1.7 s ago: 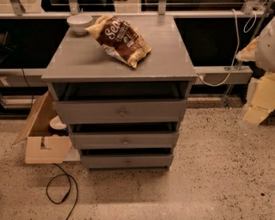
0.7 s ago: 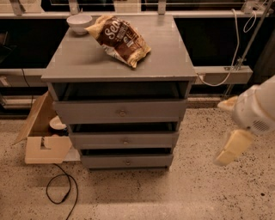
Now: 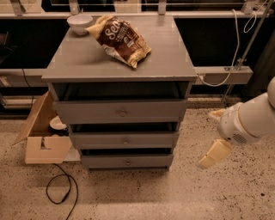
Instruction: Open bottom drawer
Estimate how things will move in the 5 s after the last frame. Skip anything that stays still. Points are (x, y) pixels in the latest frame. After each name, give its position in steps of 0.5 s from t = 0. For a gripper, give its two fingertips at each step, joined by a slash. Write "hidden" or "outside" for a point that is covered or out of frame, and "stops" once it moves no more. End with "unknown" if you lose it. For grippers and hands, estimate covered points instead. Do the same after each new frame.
robot gripper with yellow fingers: (208, 114)/(199, 166) (198, 133)/(191, 180) (185, 146)/(181, 189) (163, 155)/(163, 196) (157, 158)/(158, 196) (159, 157)/(161, 194) (160, 157)/(164, 192) (160, 157)/(165, 190) (158, 157)/(164, 187) (156, 157)/(163, 186) (154, 156)/(162, 185)

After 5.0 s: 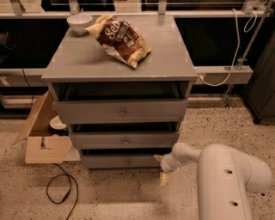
gray wooden drawer with knob: (127, 158) (127, 158) (127, 158) (127, 159) (127, 161) (127, 163) stops
robot gripper with yellow fingers: (154, 156)/(162, 185) (152, 154)/(158, 183) (149, 152)/(155, 181) (148, 152)/(153, 178) (150, 157)/(153, 176) (151, 162)/(152, 174) (151, 164)/(152, 175) (151, 165)/(153, 176) (151, 164)/(153, 175) (152, 157)/(155, 181) (151, 157)/(155, 188)

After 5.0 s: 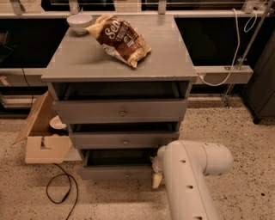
gray wooden drawer with knob: (127, 164) (127, 165) (127, 167) (126, 168) (126, 168) (126, 168) (126, 168) (126, 168) (126, 169) (126, 172) (126, 175)
robot gripper with yellow fingers: (151, 157)/(155, 188) (152, 165)/(154, 185) (152, 170)/(153, 182) (153, 171)/(153, 181) (153, 171)/(153, 180) (151, 168)/(153, 184) (151, 165)/(154, 190) (151, 165)/(155, 195) (151, 171)/(153, 195) (151, 178)/(152, 192) (152, 184)/(152, 194)

